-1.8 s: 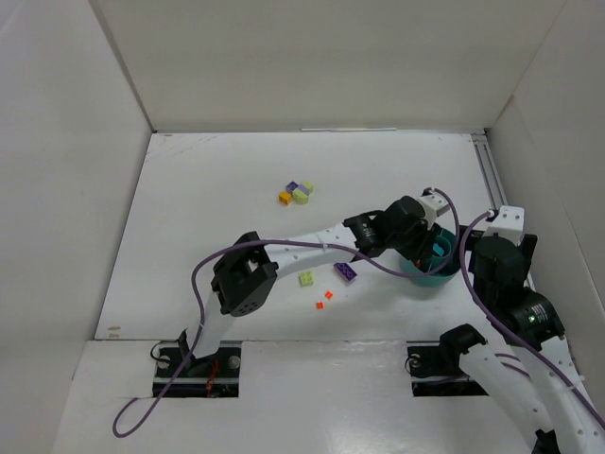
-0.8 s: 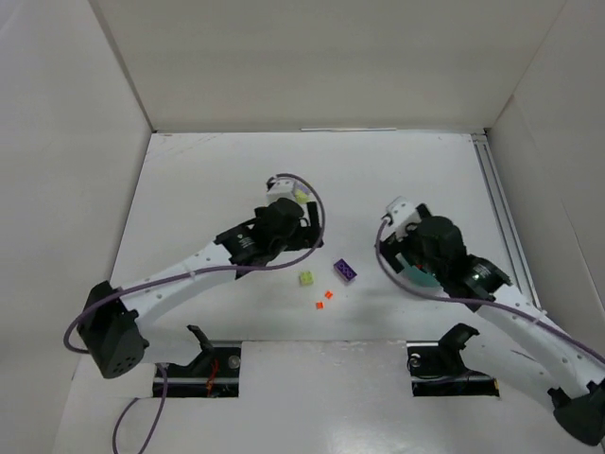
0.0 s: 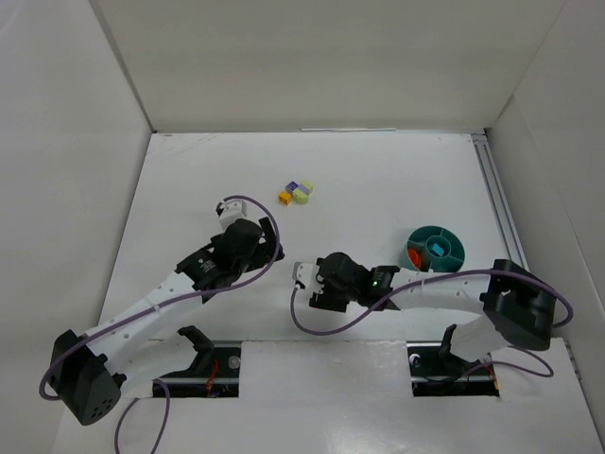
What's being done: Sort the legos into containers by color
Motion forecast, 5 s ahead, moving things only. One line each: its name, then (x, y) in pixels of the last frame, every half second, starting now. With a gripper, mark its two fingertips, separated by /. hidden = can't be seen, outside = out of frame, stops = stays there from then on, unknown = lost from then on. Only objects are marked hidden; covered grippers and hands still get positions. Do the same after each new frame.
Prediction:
tiny red-orange lego: hidden hidden hidden hidden (335, 288) hidden hidden hidden (418, 265) hidden hidden
robot's left gripper: (248, 257)/(280, 246) (249, 257)/(281, 247) (249, 259)/(282, 249) (251, 261)/(283, 251) (253, 261)/(285, 252) (255, 261)/(287, 253) (255, 262)/(288, 254) (255, 262)/(288, 254) (256, 262)/(288, 254) (260, 262)/(293, 256) (264, 262)/(297, 258)
robot's right gripper: (327, 298)/(331, 274) (322, 294)/(325, 277) (323, 295)/(328, 278) (326, 295)/(329, 286) (332, 281)/(333, 276) (335, 293)/(338, 280) (331, 288)/(334, 279) (331, 283)/(332, 279) (352, 259)/(354, 255) (418, 241)/(422, 239) (416, 248)/(424, 243)

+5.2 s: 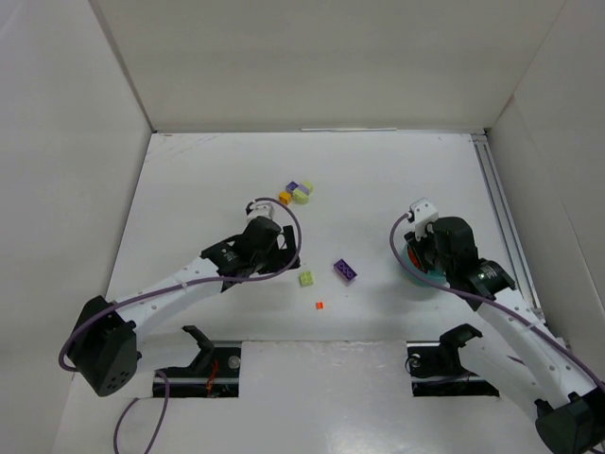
robot's left gripper: (266, 263)/(298, 259) (295, 285)/(324, 289) (311, 298)/(332, 304) (318, 303)/(327, 306) (319, 305)/(324, 307) (353, 268)/(359, 270) (416, 237)/(421, 240) (419, 245)/(426, 250) (389, 237)/(416, 254) (293, 228)/(326, 228) (237, 249)/(267, 234)
robot's right gripper: (414, 249)/(425, 242) (411, 246)/(443, 230) (420, 241)/(455, 228) (421, 241)/(456, 228) (422, 241)/(457, 228) (451, 235)/(492, 235) (469, 236)/(511, 243) (469, 237)/(512, 244) (469, 238)/(511, 244) (418, 232)/(453, 218) (323, 277)/(333, 244)

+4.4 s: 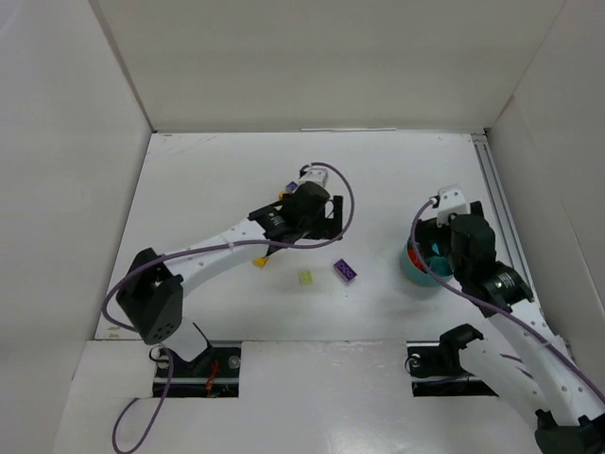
robot's left gripper: (307, 225)/(340, 228) (238, 249)/(268, 235) (240, 252)/(270, 238) (240, 250)/(269, 236) (239, 249)/(269, 235) (239, 249)/(269, 235) (240, 248)/(269, 235) (244, 246)/(274, 234) (250, 243)/(280, 232) stops
robot's right gripper: (428, 231)/(465, 220) (330, 272)/(343, 240) (308, 290)/(303, 257) (302, 292)/(295, 261) (305, 287)/(299, 261) (301, 284)/(297, 266) (305, 277)/(303, 267) (346, 226)/(350, 215) (418, 225)/(428, 219) (417, 234)/(427, 228) (415, 234)/(432, 225)

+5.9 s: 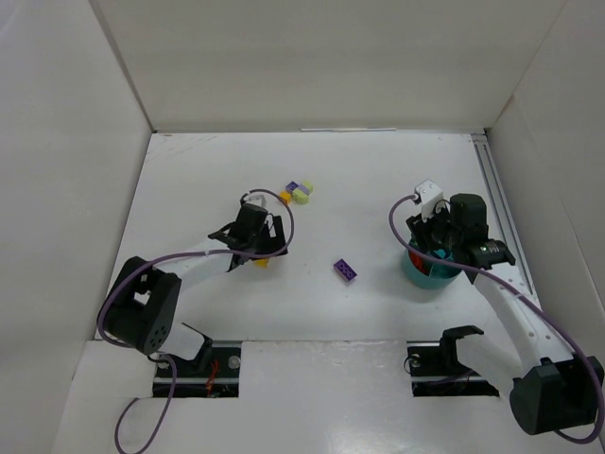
long yellow-orange lego: (263, 255) (270, 261) (293, 237) (322, 238) (351, 240) hidden (366, 224) (425, 225) hidden hidden hidden
robot's left gripper: (259, 251)/(285, 247) (269, 259)/(278, 258) (287, 244)/(296, 246) (330, 231)/(337, 238) (343, 235)/(350, 244) (344, 230)/(352, 239) (325, 211)/(355, 236) (274, 205)/(307, 208) (249, 207)/(279, 200) (247, 211)/(277, 204) (248, 212)/(278, 205)
robot's right gripper: (411, 234)/(426, 223) (411, 234)/(426, 223) (398, 237)/(414, 223) (367, 234)/(377, 217) (350, 232)/(355, 218) (346, 229)/(348, 223) (364, 215)/(368, 210) (437, 210)/(446, 206) (457, 220)/(467, 218) stops

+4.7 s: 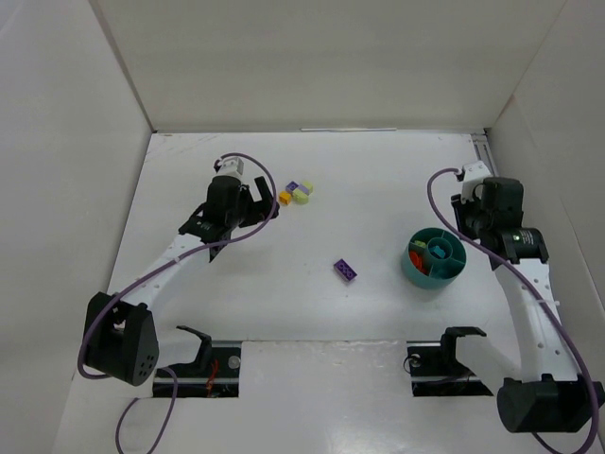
long yellow-orange lego: hidden (467, 236) (464, 232) (455, 251) (454, 248) (458, 239) (458, 239) (457, 247) stops
robot's right gripper: (461, 222)/(471, 219) (462, 224)/(471, 221) (460, 218)/(469, 216) (451, 241)/(459, 238) (451, 240)/(459, 236) (454, 224)/(462, 220) (453, 224)/(462, 221) (452, 235)/(461, 232) stops

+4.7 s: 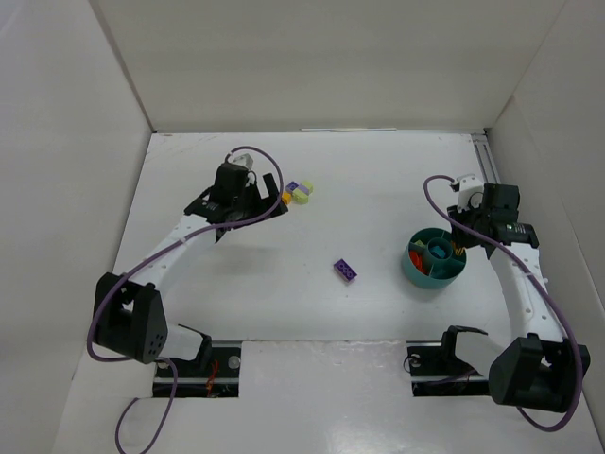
robot's left gripper: (257, 218)/(286, 209) (258, 216)/(287, 207) (258, 216)/(288, 207) (258, 216)/(288, 207) (263, 214)/(293, 206) (255, 213)/(286, 204) (253, 204)/(282, 194) (268, 195)/(294, 196) (274, 198)/(295, 204) (284, 198)/(291, 201) (285, 197)/(292, 200)
robot's right gripper: (453, 236)/(461, 233) (452, 236)/(463, 233) (445, 238)/(469, 231) (443, 235)/(476, 224) (404, 245)/(431, 225) (362, 248)/(384, 224) (375, 228)/(401, 208) (387, 223)/(414, 204) (391, 222)/(417, 204) (394, 223)/(420, 206) (381, 223)/(403, 205)

